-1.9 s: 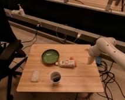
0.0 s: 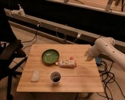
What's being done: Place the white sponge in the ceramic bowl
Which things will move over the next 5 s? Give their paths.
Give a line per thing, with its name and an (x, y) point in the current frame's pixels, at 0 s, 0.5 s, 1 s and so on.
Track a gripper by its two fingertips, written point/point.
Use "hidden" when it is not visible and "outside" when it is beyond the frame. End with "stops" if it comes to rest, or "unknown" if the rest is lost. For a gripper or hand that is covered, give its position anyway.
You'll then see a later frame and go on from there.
robot's right gripper: (86, 62)/(85, 55) (89, 63)/(85, 52) (82, 63)/(75, 52) (70, 62)/(62, 54) (67, 61)/(61, 55) (68, 62)/(61, 54) (62, 62)/(51, 55) (53, 65)/(41, 60) (51, 65)/(44, 62) (49, 67)/(42, 64) (50, 69)/(38, 65)

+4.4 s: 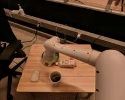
robot's right gripper: (50, 67)/(42, 64) (51, 68)/(39, 64) (46, 72)/(33, 69) (40, 74)/(31, 72) (42, 73)/(35, 72) (44, 73)/(31, 71) (45, 70)/(31, 69) (44, 72)/(30, 71) (42, 75)/(31, 75) (40, 74)/(34, 74) (39, 74)/(35, 74)

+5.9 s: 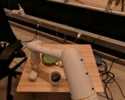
white sponge: (34, 74) (33, 74) (33, 73) (34, 69) (34, 64) (36, 57) (38, 56) (39, 56) (41, 56) (42, 55) (43, 55)
robot's right gripper: (39, 71)/(34, 71) (40, 72)/(32, 72) (38, 71)/(32, 71) (35, 68)/(35, 68) (37, 59)/(36, 59) (41, 55)/(36, 54) (45, 53)/(40, 52) (46, 51)/(41, 50) (46, 53)/(42, 52) (48, 53)/(44, 51) (48, 53)/(44, 52)

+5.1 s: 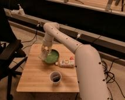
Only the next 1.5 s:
white sponge: (44, 55) (45, 53) (47, 51) (48, 50)
robot's right gripper: (47, 53)/(45, 52) (49, 51)/(46, 50) (56, 50)/(47, 45) (56, 51)/(48, 46)

